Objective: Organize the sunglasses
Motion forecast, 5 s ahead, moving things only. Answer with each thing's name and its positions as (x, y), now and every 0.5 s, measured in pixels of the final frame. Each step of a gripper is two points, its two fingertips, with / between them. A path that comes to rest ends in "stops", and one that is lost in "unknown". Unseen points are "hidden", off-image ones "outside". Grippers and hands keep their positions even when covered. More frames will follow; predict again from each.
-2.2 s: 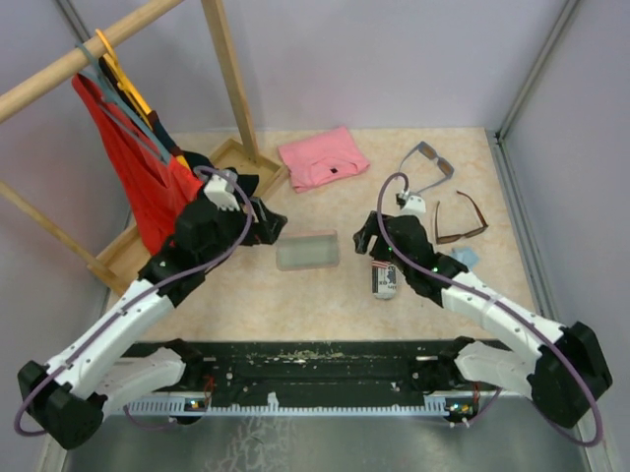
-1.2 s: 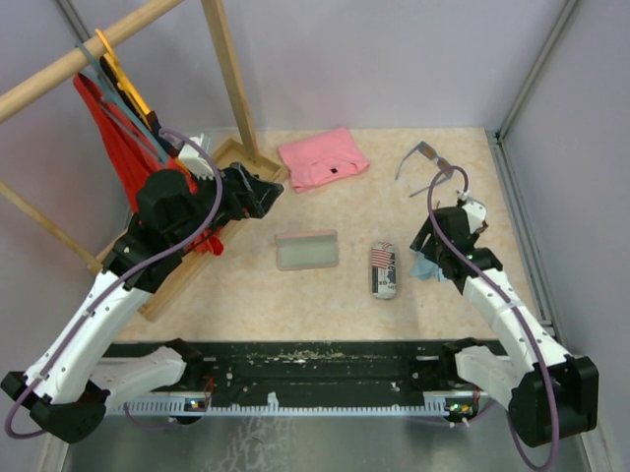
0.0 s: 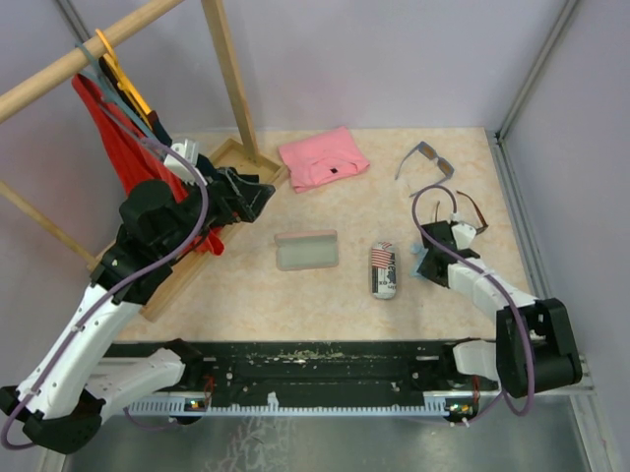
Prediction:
light blue cleaning cloth: (428, 264) (427, 263) (433, 267) (371, 289) (308, 311) (306, 305) stops
flag-print glasses case: (384, 270) (384, 270) (384, 270) (384, 270) (384, 270) (384, 270) (385, 269) (386, 268) (387, 265) (393, 254) (400, 239)
robot's left gripper: (241, 184)/(270, 186) (239, 183)/(269, 184) (238, 181)/(267, 183) (227, 186)/(257, 188) (208, 220)/(240, 220) (220, 240)/(251, 239) (230, 255)/(261, 255) (241, 268)/(270, 269) (261, 292)/(287, 296) (261, 292)/(288, 295) (271, 299)/(294, 305)
robot's right gripper: (429, 271)/(437, 276) (434, 267)/(435, 267) (433, 242)/(434, 242) (368, 243)/(368, 243) (305, 293)/(305, 293) (329, 288)/(332, 288) (352, 286)/(364, 286) (383, 277)/(398, 278) (368, 269)/(381, 270) (383, 265)/(397, 266) (382, 250)/(396, 252)

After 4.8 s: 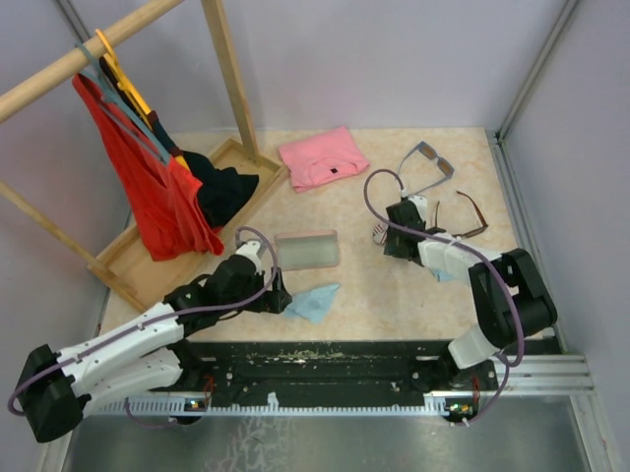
light blue cleaning cloth: (310, 303) hidden hidden hidden hidden hidden (298, 304) (293, 303) stops
robot's left gripper: (263, 294)/(290, 298) (288, 306)/(309, 314) (305, 306)/(319, 313) (304, 308)/(315, 314) (306, 312)/(308, 313) (309, 306)/(309, 306) (284, 308)/(284, 308) (277, 302)/(277, 302) stops
robot's right gripper: (391, 249)/(405, 250) (373, 271)/(385, 272) (374, 277)/(386, 279) (375, 281)/(387, 283) (376, 281)/(387, 283) (367, 283)/(378, 283) (350, 298)/(361, 295) (328, 278)/(338, 267) (317, 303)/(319, 287) (316, 310)/(316, 296) (311, 306)/(311, 294)

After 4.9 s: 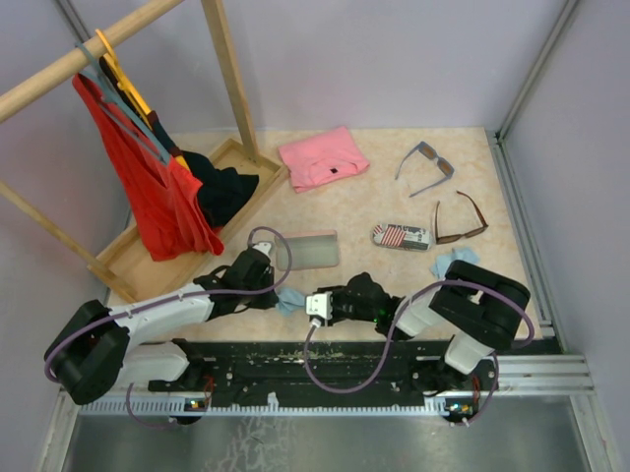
light blue cleaning cloth: (291, 301) (289, 300) (289, 301) (288, 302) (292, 299) (296, 295) (302, 302) (310, 317) (313, 319) (314, 312) (314, 305)
robot's left gripper: (276, 299)/(276, 299) (276, 299)/(276, 299) (277, 299)/(277, 299) (276, 295)/(280, 295) (277, 295)/(277, 295) (281, 289)/(281, 289) (292, 307)/(292, 307) (290, 314)/(290, 314) (295, 286)/(295, 286) stops
robot's right gripper: (312, 307)/(312, 294) (309, 303)/(309, 295) (310, 299)/(310, 299) (310, 299)/(310, 298) (310, 297)/(310, 297) (313, 291)/(313, 290) (323, 307)/(323, 306) (334, 321)/(334, 321) (337, 286)/(337, 286) (335, 284)/(335, 284) (336, 292)/(336, 292)

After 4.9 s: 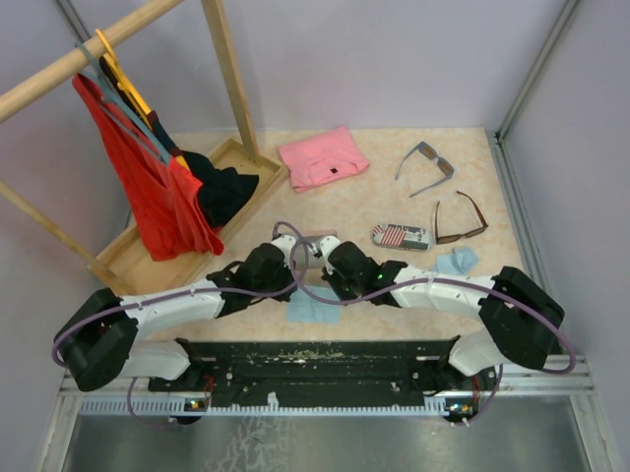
robot's left gripper: (296, 287)/(296, 287) (294, 293)/(294, 293) (294, 297)/(294, 297) (294, 301)/(294, 301) (293, 304)/(293, 304) (289, 309)/(289, 309) stops
robot's right gripper: (336, 291)/(336, 291) (335, 299)/(335, 299) (336, 304)/(336, 304) (336, 307)/(336, 307) (337, 311)/(338, 311) (343, 314)/(344, 313) (342, 304)/(353, 301) (334, 300)/(344, 301) (330, 304)/(337, 305) stops

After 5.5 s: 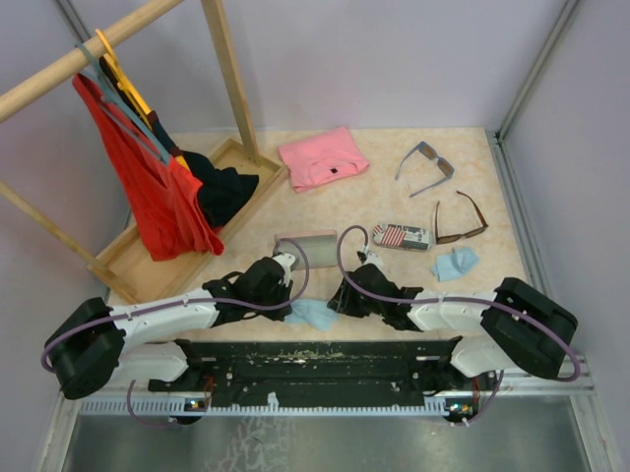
robot's left gripper: (290, 310)/(290, 310) (290, 310)/(290, 310) (291, 310)/(291, 310) (291, 310)/(293, 311) (286, 304)/(298, 310) (281, 296)/(296, 302) (284, 299)/(293, 302) (291, 303)/(294, 304) stops

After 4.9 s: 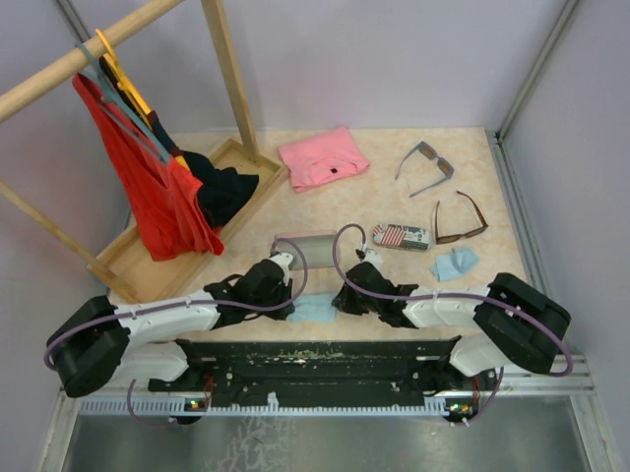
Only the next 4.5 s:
robot's right gripper: (333, 302)/(333, 302) (332, 299)/(333, 299) (331, 294)/(331, 294) (332, 294)/(332, 294) (331, 286)/(331, 286) (332, 287)/(334, 287) stops

